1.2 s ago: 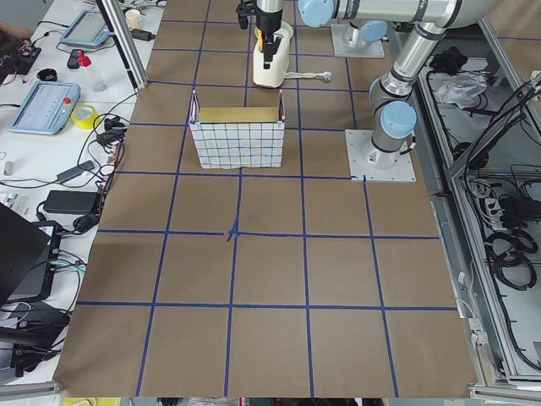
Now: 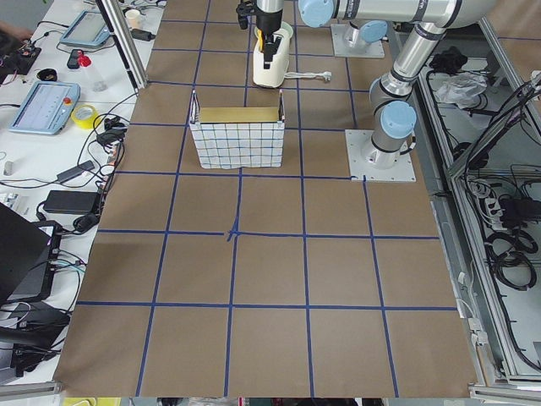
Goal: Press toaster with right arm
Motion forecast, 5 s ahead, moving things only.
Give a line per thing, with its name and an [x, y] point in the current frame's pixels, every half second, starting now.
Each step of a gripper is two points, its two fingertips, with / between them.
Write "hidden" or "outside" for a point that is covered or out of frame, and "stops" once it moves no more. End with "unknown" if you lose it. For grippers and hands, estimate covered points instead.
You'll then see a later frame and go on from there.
right gripper: outside outside outside [272, 17]/[272, 17] [272, 23]/[272, 23] [272, 31]/[272, 31] [272, 35]/[272, 35] [272, 38]/[272, 38] [272, 42]/[272, 42] [272, 46]/[272, 46] [272, 48]/[272, 48]

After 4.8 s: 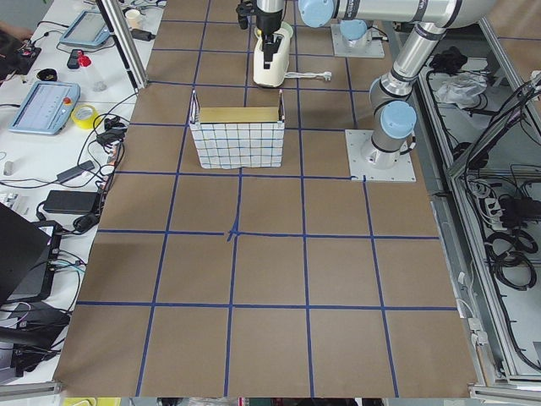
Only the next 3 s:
right gripper: [272, 48]/[272, 48] [272, 48]/[272, 48] [272, 38]/[272, 38] [272, 26]/[272, 26] [272, 14]/[272, 14] outside outside

